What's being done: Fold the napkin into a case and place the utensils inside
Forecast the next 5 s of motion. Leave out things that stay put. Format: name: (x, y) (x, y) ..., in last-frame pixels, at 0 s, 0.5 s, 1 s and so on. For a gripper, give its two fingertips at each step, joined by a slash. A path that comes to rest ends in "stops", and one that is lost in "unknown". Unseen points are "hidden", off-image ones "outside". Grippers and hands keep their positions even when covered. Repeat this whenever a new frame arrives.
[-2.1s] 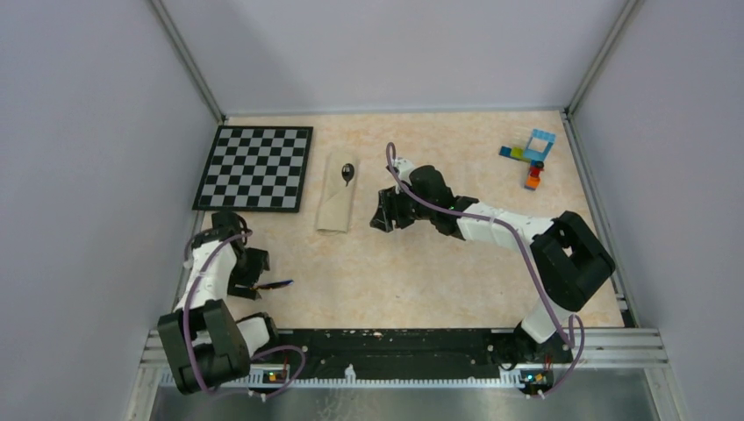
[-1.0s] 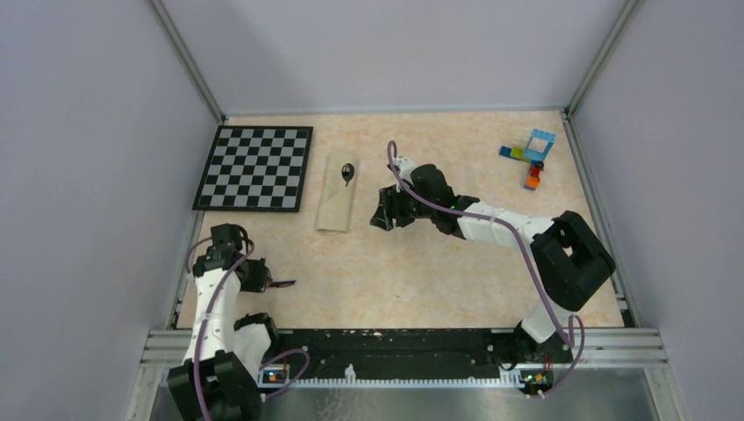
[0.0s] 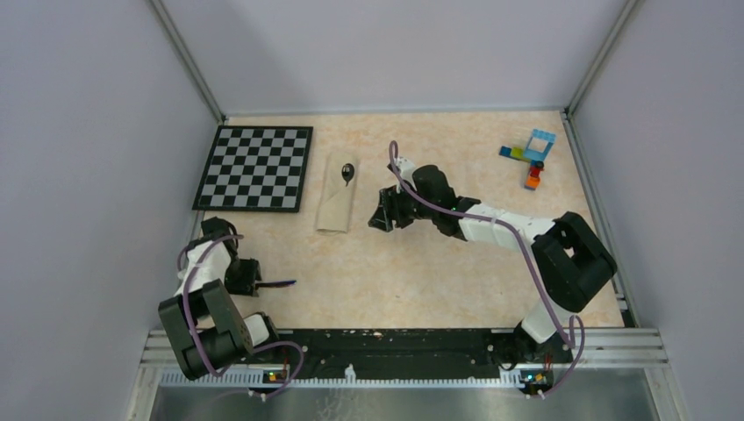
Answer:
iridescent knife: (265, 285) (266, 285) (271, 284) (274, 285) (274, 285) (280, 279) (280, 279) (279, 279) (271, 280) (277, 260) (296, 247)
robot's left gripper: (256, 295)/(259, 281) (262, 286)/(262, 286) (280, 278)/(280, 278) (277, 303)/(283, 275) (277, 296)/(276, 277) (275, 292)/(272, 275) (274, 292)/(273, 280) (272, 286)/(273, 281) (261, 282)/(262, 277) (267, 257)/(269, 253) (289, 243)/(292, 240)
robot's right gripper: (370, 222)/(383, 216) (370, 220)/(383, 214) (369, 220)/(382, 214) (369, 220)/(382, 214) (369, 221)/(381, 215) (369, 220)/(381, 214) (369, 220)/(381, 214) (369, 220)/(381, 214) (369, 222)/(381, 217) (368, 224)/(381, 219) (357, 232)/(368, 224)

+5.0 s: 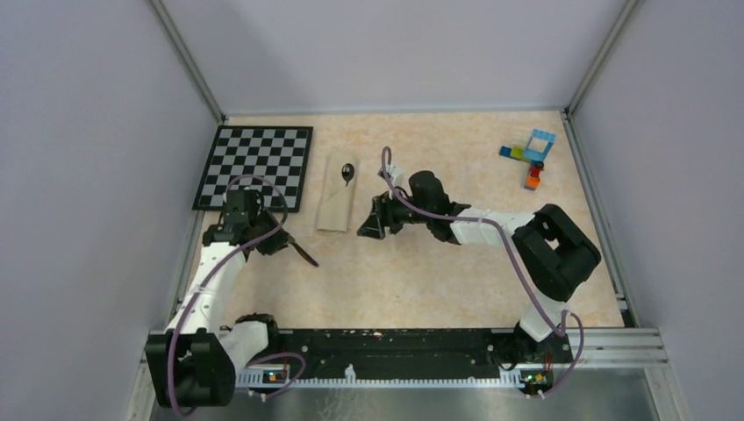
iridescent knife: (296, 247) (307, 234) (314, 208) (320, 166) (328, 157) (336, 164) (331, 167) (324, 170) stops
robot's left gripper: (289, 243)/(292, 240) (303, 232)/(307, 231) (304, 200)/(307, 199) (313, 154)/(317, 154) (327, 145)/(331, 145) (335, 156)/(338, 157) (336, 167)/(336, 167) (318, 168)/(335, 166) (312, 176)/(326, 169) (313, 169)/(323, 162) (313, 168)/(322, 161)
robot's right gripper: (357, 232)/(368, 224) (323, 256)/(330, 249) (347, 221)/(357, 221) (348, 209)/(355, 211) (351, 203)/(358, 206) stops

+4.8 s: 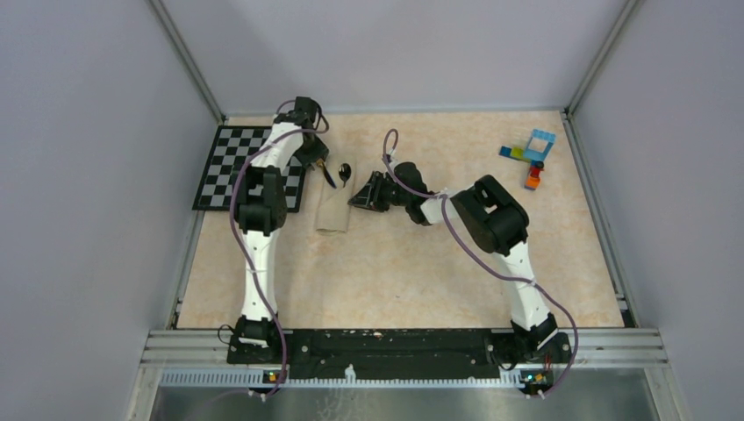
iridescent knife: (323, 169) (323, 169) (324, 167) (329, 167) (330, 163) (335, 171) (336, 181) (334, 191) (331, 199) stops
robot's left gripper: (313, 169)/(322, 161) (314, 168)/(323, 162) (319, 165)/(321, 164) (325, 163)/(327, 162) (326, 150)/(329, 149) (334, 160)/(337, 160) (337, 167)/(340, 167) (336, 183)/(339, 183) (333, 192)/(336, 192) (331, 195)/(334, 195) (327, 198)/(335, 198)

